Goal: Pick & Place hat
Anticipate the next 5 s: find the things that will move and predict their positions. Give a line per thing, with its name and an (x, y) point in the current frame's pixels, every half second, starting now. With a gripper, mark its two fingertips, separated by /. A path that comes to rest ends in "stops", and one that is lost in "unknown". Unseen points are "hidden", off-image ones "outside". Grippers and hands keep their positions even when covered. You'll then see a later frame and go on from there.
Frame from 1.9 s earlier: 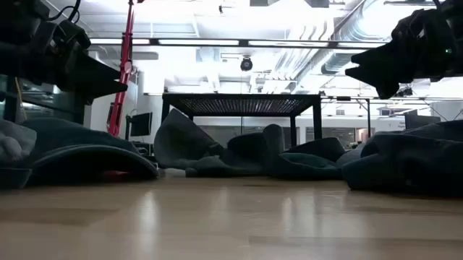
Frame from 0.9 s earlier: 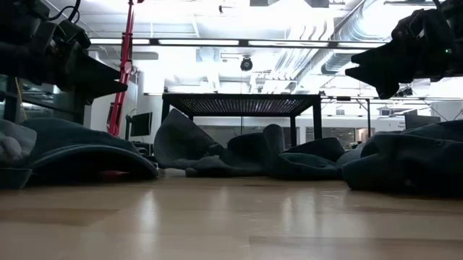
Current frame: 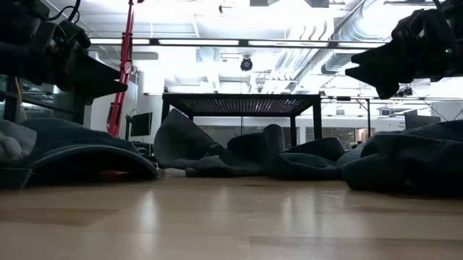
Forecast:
robot's right gripper: (350, 61)/(345, 72) (350, 61)/(345, 72) (350, 61)/(345, 72) (350, 61)/(345, 72) (348, 61)/(345, 80) (370, 89)/(383, 102) (397, 87)/(417, 87) (394, 109)/(422, 103) (394, 126)/(421, 118) (394, 139)/(420, 131) (393, 146)/(419, 140)

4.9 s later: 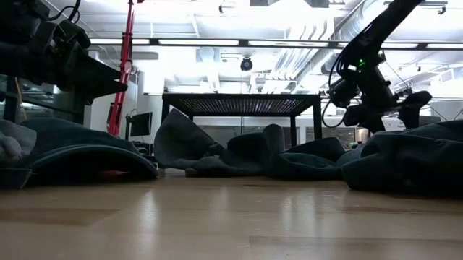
gray baseball cap: (382, 154) (382, 154) (384, 154) (392, 151) (400, 147) (410, 133) (376, 97) (326, 66) (288, 58) (272, 65) (264, 77)
robot's right gripper: (393, 145)/(419, 138) (411, 163)/(438, 157) (412, 169)/(428, 166) (416, 162)/(417, 162) (410, 139)/(411, 139) (409, 106)/(409, 106) (375, 64)/(375, 64) (332, 33)/(332, 33) (294, 32)/(294, 32) (269, 43)/(269, 43) (255, 61)/(255, 61)

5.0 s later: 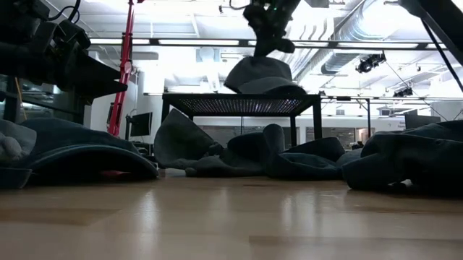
gray baseball cap: (264, 77) (271, 80) (272, 82) stops
robot's right gripper: (255, 61)/(255, 61) (264, 71)/(264, 71) (259, 76)/(259, 76) (263, 81)/(263, 81) (262, 81)/(265, 82) (262, 70)/(270, 74) (277, 37)/(283, 44) (322, 5)/(318, 17) (400, 15)/(391, 35) outside/(462, 50) outside

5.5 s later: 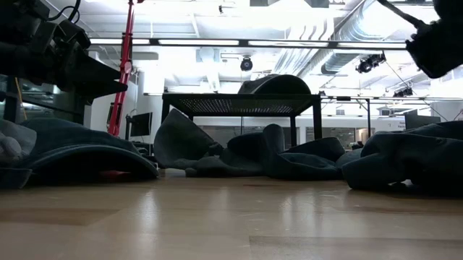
dark blue baseball cap: (418, 158) (420, 158) (423, 156) (434, 133) (421, 71) (390, 15) (284, 1) (221, 0) hidden hidden hidden
robot's left gripper: (127, 82)/(121, 69) (127, 82)/(121, 69) (127, 82)/(121, 69) (127, 82)/(121, 69) (129, 76)/(124, 70) (131, 57)/(127, 40) (128, 13)/outside outside outside outside outside

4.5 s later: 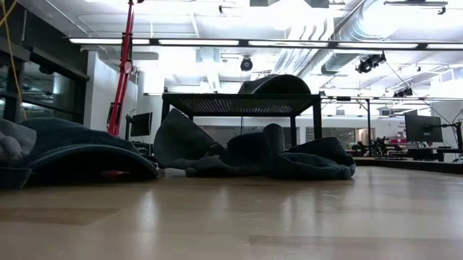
dark blue baseball cap: hidden hidden (170, 0) (206, 0) (235, 0) (227, 1) (218, 19) (207, 40) (208, 52) (210, 60) (213, 69)
robot's left gripper: outside outside outside outside outside outside outside (197, 6)/(197, 6) (198, 31)/(198, 31) (205, 35)/(205, 35) (207, 47)/(207, 47)

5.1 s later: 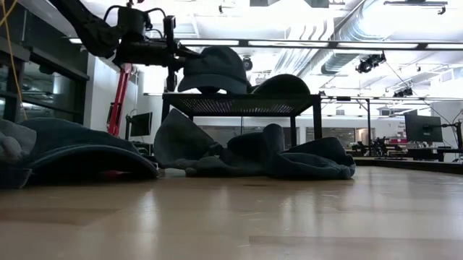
robot's left gripper: (206, 49)/(206, 48) (204, 60)/(204, 60) (203, 65)/(204, 59) (205, 60)/(207, 45) (192, 58)/(193, 44) (188, 19)/(187, 3) (186, 16)/outside (186, 18)/(186, 2) (186, 39)/(190, 25) (187, 32)/(188, 16) (185, 10)/outside
robot's right gripper: outside outside outside outside outside outside outside outside outside outside/(293, 1) (283, 49)/(289, 66)

